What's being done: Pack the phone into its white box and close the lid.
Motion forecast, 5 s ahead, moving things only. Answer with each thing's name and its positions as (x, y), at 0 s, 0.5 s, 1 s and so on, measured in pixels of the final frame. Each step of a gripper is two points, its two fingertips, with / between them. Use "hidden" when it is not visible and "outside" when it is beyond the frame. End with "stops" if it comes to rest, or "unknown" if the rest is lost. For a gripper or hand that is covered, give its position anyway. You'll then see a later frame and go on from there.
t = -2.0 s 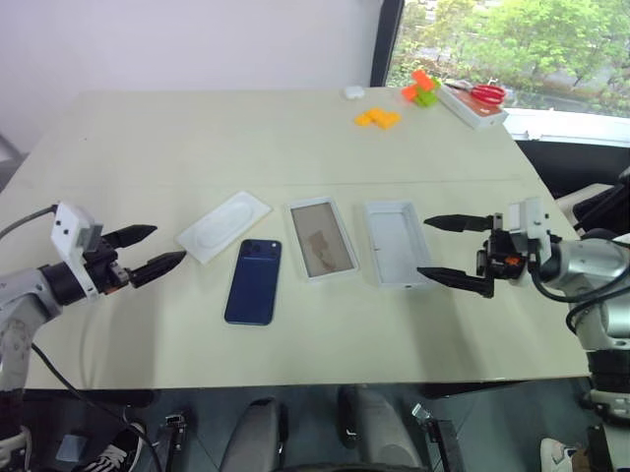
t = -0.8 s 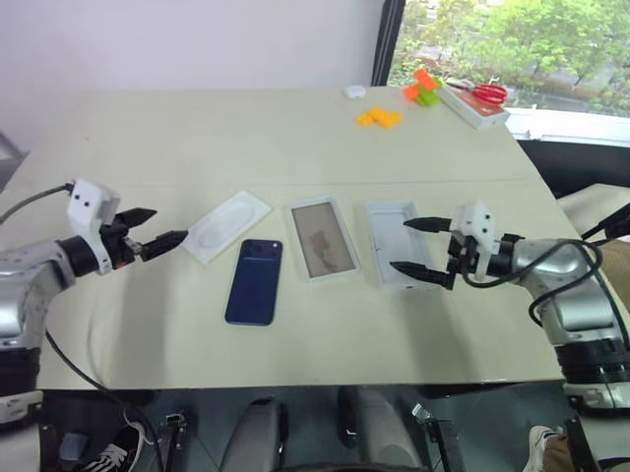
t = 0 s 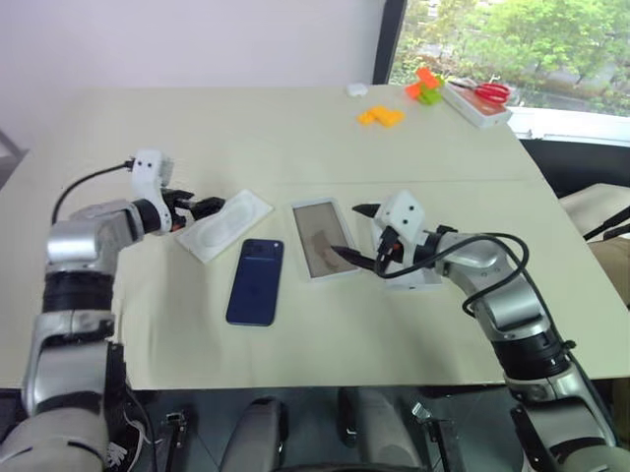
white moulded insert tray: (224, 227) (229, 227) (220, 226) (257, 200) (298, 236) (296, 226) (308, 230) (316, 234) (317, 235) stops
left gripper: (195, 195)/(225, 201) (222, 218)/(228, 217) (207, 224)/(211, 221) (240, 202)/(244, 198) (282, 235)/(285, 231) (279, 227)/(282, 223) (297, 227)/(300, 223) (313, 227)/(316, 222) (264, 211)/(277, 220) (216, 195)/(238, 217) (220, 195)/(242, 218)
right gripper: (351, 207)/(331, 246) (356, 201)/(335, 239) (355, 201)/(334, 240) (362, 206)/(345, 250) (391, 210)/(377, 255) (388, 207)/(373, 252) (386, 207)/(371, 251) (386, 206)/(370, 250) (357, 213)/(348, 237) (329, 220)/(327, 224) (324, 240)/(323, 243)

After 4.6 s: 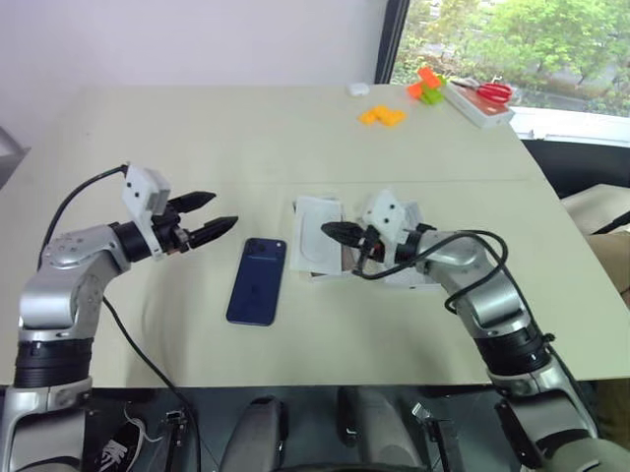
white box base with brown interior: (327, 238) (326, 238) (325, 238) (323, 238) (317, 233) (311, 233) stops
left gripper: (217, 195)/(238, 217) (221, 195)/(243, 218) (225, 195)/(247, 219) (228, 194)/(249, 218) (228, 193)/(250, 216) (227, 193)/(248, 216) (226, 194)/(248, 217) (218, 205)/(240, 224) (207, 233)/(221, 241) (218, 265)/(221, 265) (236, 278)/(241, 275)
right gripper: (322, 225)/(321, 228) (324, 243)/(324, 246) (325, 255)/(326, 258) (323, 243)/(324, 246) (312, 226)/(313, 229) (316, 229)/(317, 232) (322, 237)/(323, 240) (318, 222)/(314, 242) (304, 224)/(298, 254) (292, 273)/(292, 276) (291, 282)/(291, 285)

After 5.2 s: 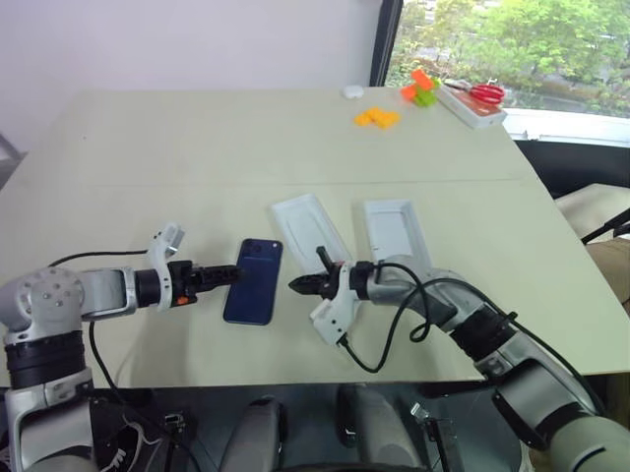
white moulded insert tray: (311, 234) (312, 237) (306, 240) (304, 240) (306, 239) (308, 237) (313, 235) (320, 232) (329, 227) stops
dark blue phone: (253, 281) (254, 283) (253, 286) (257, 294) (259, 297) (258, 294) (252, 275) (257, 237) (312, 208) (318, 221) (322, 225)
white box base with brown interior: (311, 236) (312, 239) (306, 242) (304, 242) (306, 241) (308, 239) (313, 237) (320, 234) (329, 230) stops
white box lid: (398, 243) (397, 246) (389, 248) (385, 248) (387, 248) (389, 247) (395, 247) (403, 247) stops
left gripper: (239, 277)/(246, 272) (241, 277)/(256, 272) (238, 283)/(253, 274) (247, 294)/(267, 284) (256, 296)/(274, 288) (257, 295)/(269, 288) (252, 280)/(260, 274) (258, 243)/(266, 237) (314, 212)/(322, 206) (319, 226)/(327, 221) (321, 230)/(329, 225)
right gripper: (288, 283)/(288, 286) (286, 286)/(286, 289) (279, 283)/(279, 286) (275, 282)/(275, 285) (276, 283)/(276, 286) (282, 286)/(282, 289) (292, 264)/(292, 288) (321, 216)/(314, 265) (345, 222)/(336, 269) stops

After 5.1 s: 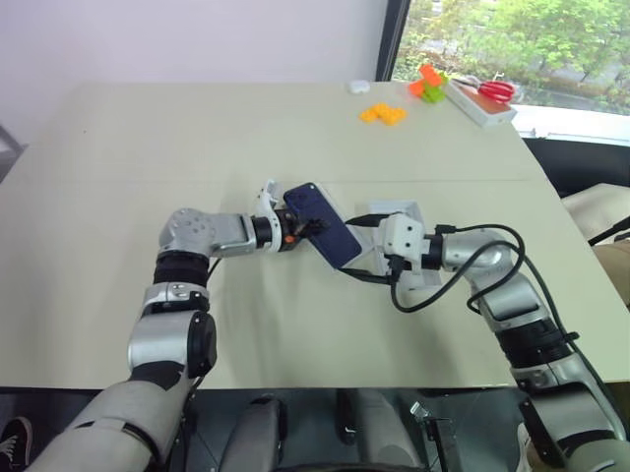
white moulded insert tray: (327, 227) (326, 228) (326, 228) (325, 228) (324, 228) (322, 227) (319, 228) (319, 229) (310, 235) (302, 240) (300, 241)
dark blue phone: (322, 225) (322, 227) (321, 226) (323, 227) (323, 228) (321, 227) (318, 227) (319, 228) (310, 235) (302, 240) (300, 240)
white box base with brown interior: (327, 229) (326, 231) (326, 231) (325, 231) (324, 230) (322, 230) (319, 230) (319, 231) (310, 237) (302, 242) (300, 242)
left gripper: (321, 230)/(329, 225) (318, 229)/(337, 213) (311, 227)/(334, 205) (299, 224)/(322, 201) (296, 210)/(309, 196) (286, 213)/(290, 209) (281, 239)/(283, 235) (287, 243)/(289, 239) (281, 243)/(283, 240) (265, 252)/(267, 248) (261, 244)/(263, 240)
right gripper: (344, 222)/(336, 268) (344, 224)/(336, 269) (343, 224)/(335, 270) (342, 224)/(334, 271) (343, 206)/(339, 247) (346, 191)/(341, 205) (342, 207)/(341, 212) (346, 216)/(346, 219) (339, 234)/(339, 237) (327, 249)/(327, 252) (324, 245)/(324, 248)

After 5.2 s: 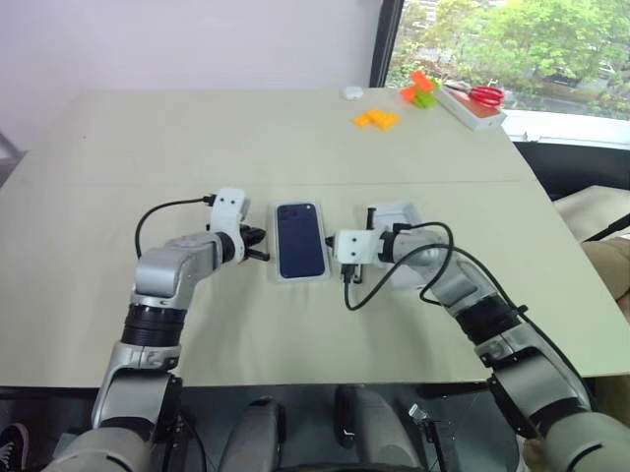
left gripper: (264, 235)/(266, 232) (267, 250)/(269, 246) (271, 255)/(273, 251) (273, 250)/(275, 246) (274, 244)/(276, 240) (277, 240)/(279, 237) (285, 245)/(287, 241) (287, 245)/(291, 246) (262, 232)/(276, 255) (244, 227)/(259, 262) (247, 231)/(262, 269)
right gripper: (325, 240)/(325, 243) (315, 258)/(315, 261) (321, 254)/(321, 257) (322, 237)/(322, 241) (320, 216)/(321, 220) (321, 223)/(321, 227) (319, 233)/(319, 237) (324, 241)/(323, 246) (357, 236)/(346, 244) (361, 243)/(352, 254) (358, 233)/(358, 248)

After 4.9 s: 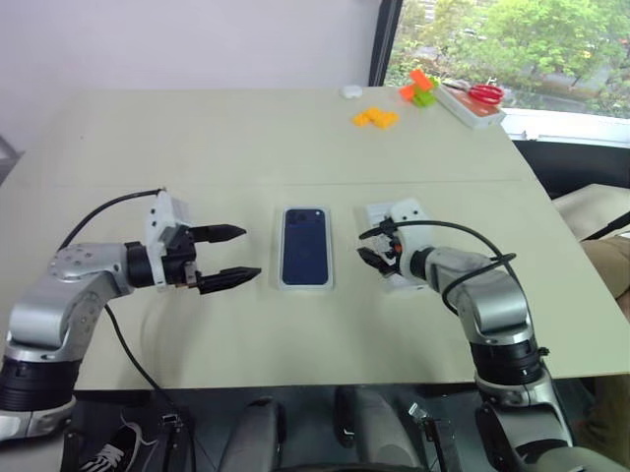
white box lid: (403, 246) (381, 237) (346, 207) (337, 193) (336, 180) (293, 162) (270, 180) (293, 229) (295, 229) (299, 229) (303, 227)
left gripper: (247, 231)/(262, 269) (246, 230)/(262, 268) (245, 222)/(263, 257) (243, 217)/(263, 249) (241, 214)/(262, 245) (241, 214)/(262, 245) (240, 212)/(261, 243) (236, 209)/(251, 229) (258, 221)/(261, 224) (271, 220)/(273, 223) (283, 218)/(285, 221)
right gripper: (358, 237)/(357, 250) (356, 219)/(360, 239) (330, 190)/(337, 203) (325, 174)/(332, 185) (325, 158)/(332, 169) (282, 139)/(290, 150) (257, 154)/(266, 166) (283, 204)/(290, 215) (286, 205)/(293, 215) (293, 205)/(302, 220) (300, 206)/(315, 233)

